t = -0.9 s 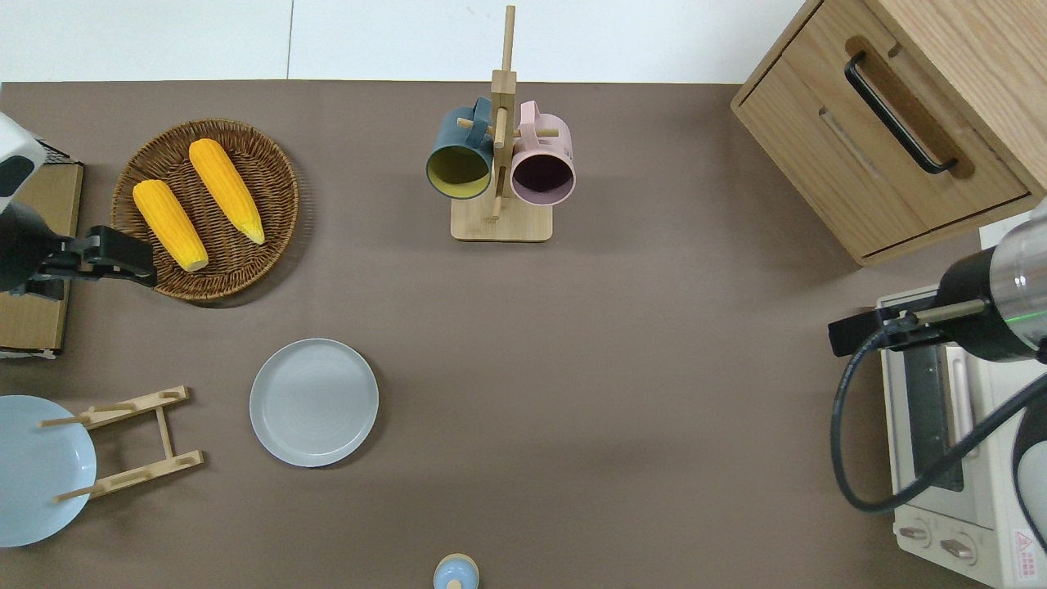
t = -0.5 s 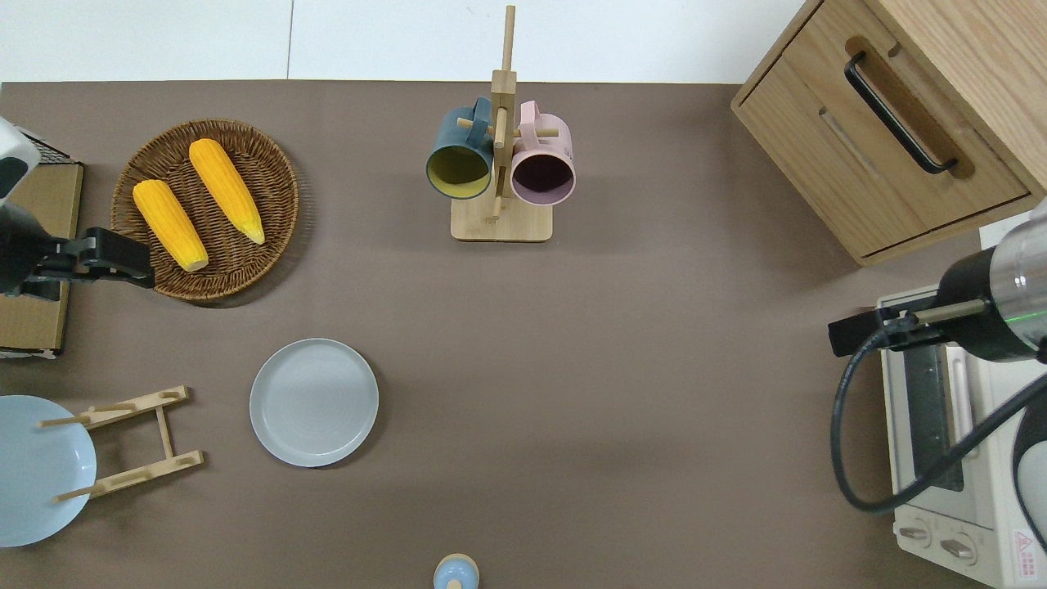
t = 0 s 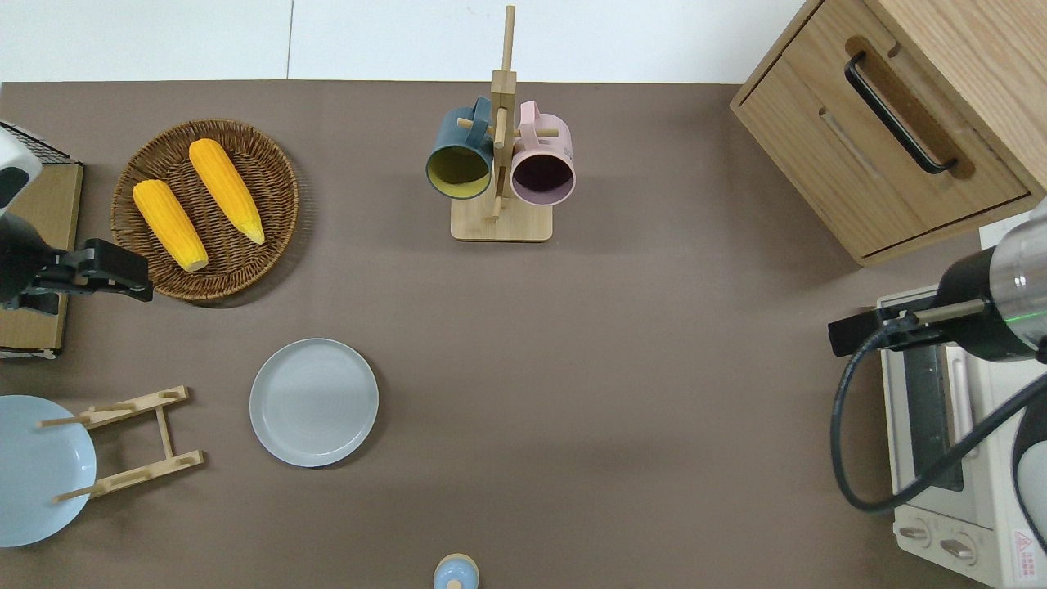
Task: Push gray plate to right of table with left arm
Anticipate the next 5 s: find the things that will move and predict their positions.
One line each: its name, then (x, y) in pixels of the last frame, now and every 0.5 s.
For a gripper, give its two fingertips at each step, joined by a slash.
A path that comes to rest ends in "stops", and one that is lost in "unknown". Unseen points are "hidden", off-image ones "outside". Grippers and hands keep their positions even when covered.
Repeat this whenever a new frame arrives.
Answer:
gray plate: (314, 402) (314, 402) (314, 402) (314, 402) (314, 402) (309, 393) (345, 391) (384, 389) (422, 388) (504, 384) (556, 385)
robot's left gripper: (148, 294)/(60, 307) (176, 308)/(96, 321) (220, 354)/(151, 366) (264, 383)/(203, 393) (271, 398)/(229, 404) (252, 398)/(250, 399) (252, 398)/(250, 399) (286, 395)/(284, 395) (367, 402)/(365, 402) (451, 402)/(449, 403) (515, 408)/(514, 409)

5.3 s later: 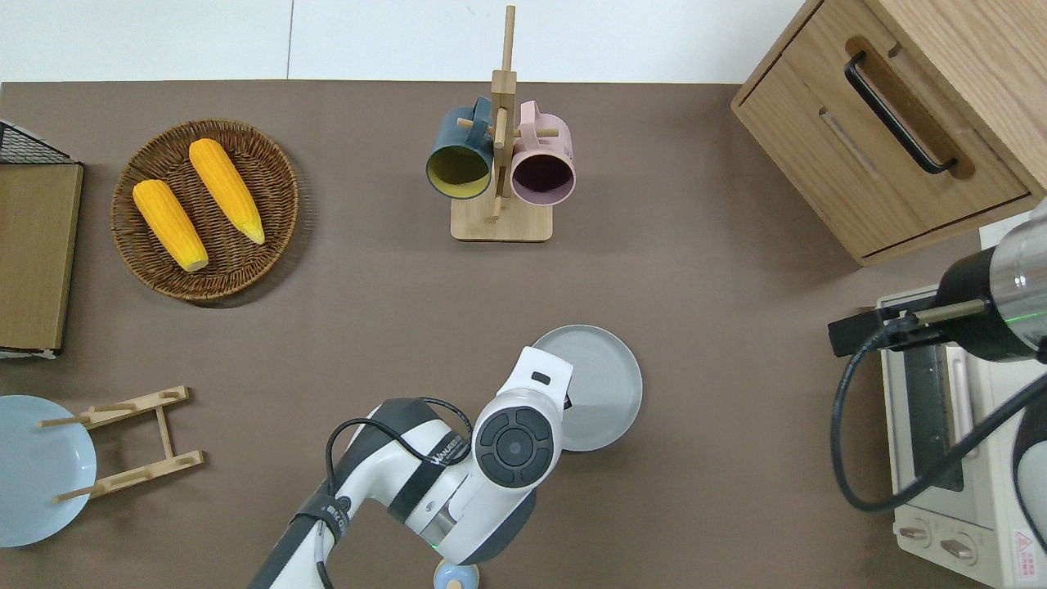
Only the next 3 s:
robot's left gripper: (527, 410)/(525, 411) (542, 407)/(507, 420) (549, 397)/(493, 415) (476, 371)/(410, 383) (344, 358)/(265, 372) (230, 328)/(146, 348) (177, 315)/(89, 327)

